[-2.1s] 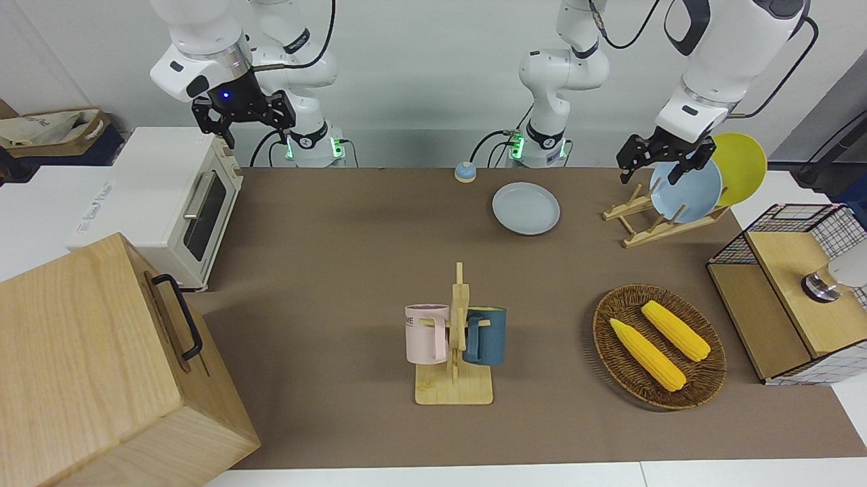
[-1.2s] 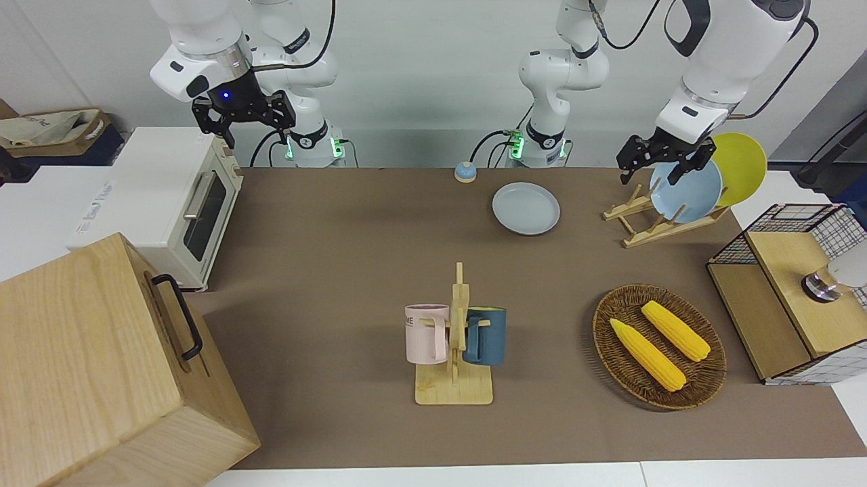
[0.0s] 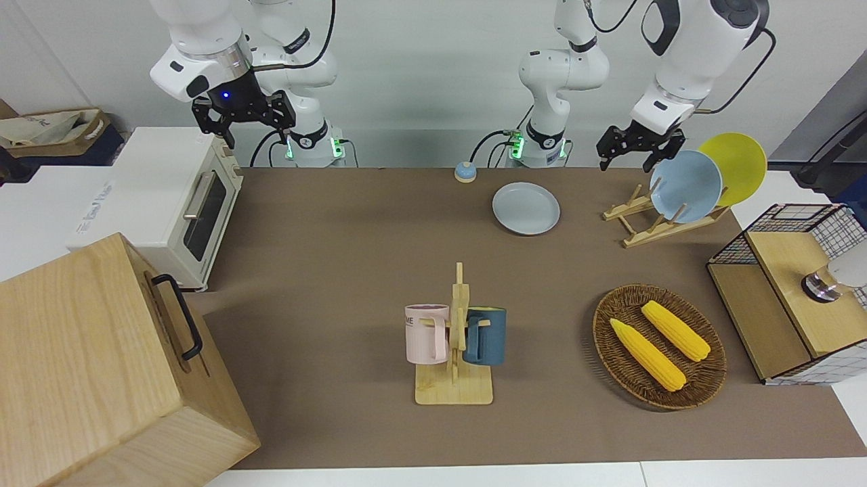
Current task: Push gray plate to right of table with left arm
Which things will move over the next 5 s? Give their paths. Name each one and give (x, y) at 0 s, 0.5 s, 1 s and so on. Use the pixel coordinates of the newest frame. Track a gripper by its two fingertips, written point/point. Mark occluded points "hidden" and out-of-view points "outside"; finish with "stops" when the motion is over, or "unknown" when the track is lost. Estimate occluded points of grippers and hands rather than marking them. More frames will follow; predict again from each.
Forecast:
robot's left gripper: (604, 167)/(644, 168) (584, 172)/(622, 173) (571, 186)/(606, 187) (565, 196)/(598, 197) (559, 203)/(592, 204) (552, 211)/(584, 211) (550, 217)/(581, 217) (549, 219)/(578, 220) (560, 222)/(563, 222) stops

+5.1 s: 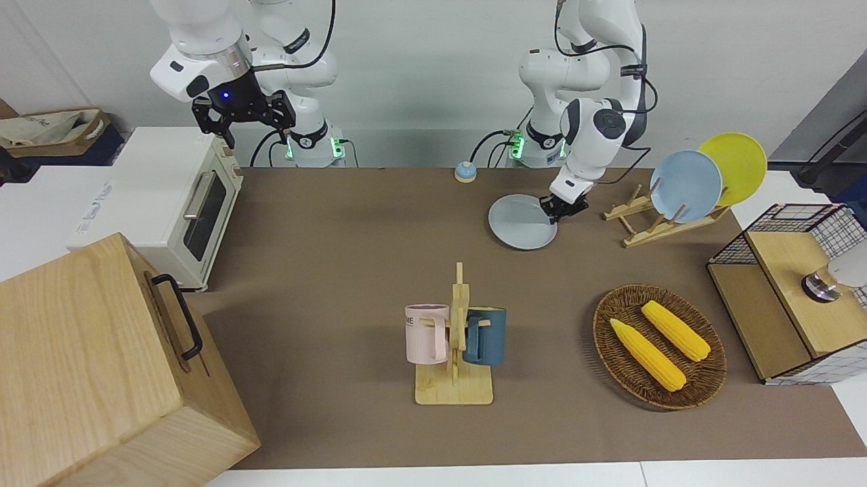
gray plate: (523, 222) (492, 223) (458, 225) (421, 225) (396, 227) (375, 230) (367, 232) stops
robot's left gripper: (553, 222)/(553, 222) (523, 222)/(524, 222) (491, 223)/(491, 223) (454, 221)/(455, 221) (426, 225)/(427, 224) (406, 226)/(407, 226) (398, 229)/(398, 229) (392, 233)/(410, 231) (389, 231)/(421, 227) (412, 232)/(445, 229) (453, 225)/(488, 223)

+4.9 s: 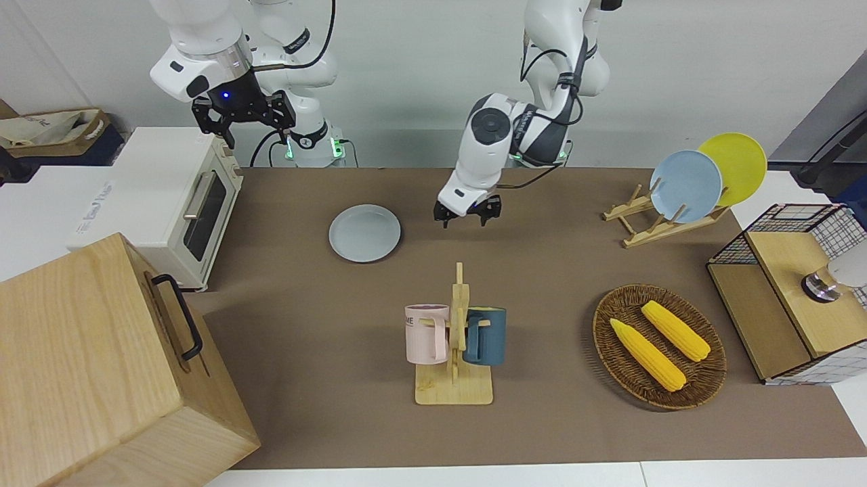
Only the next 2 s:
robot's left gripper: (447, 226)/(482, 223) (502, 215)/(539, 215) (555, 207)/(594, 209) (602, 194)/(645, 200) (637, 183)/(682, 188)

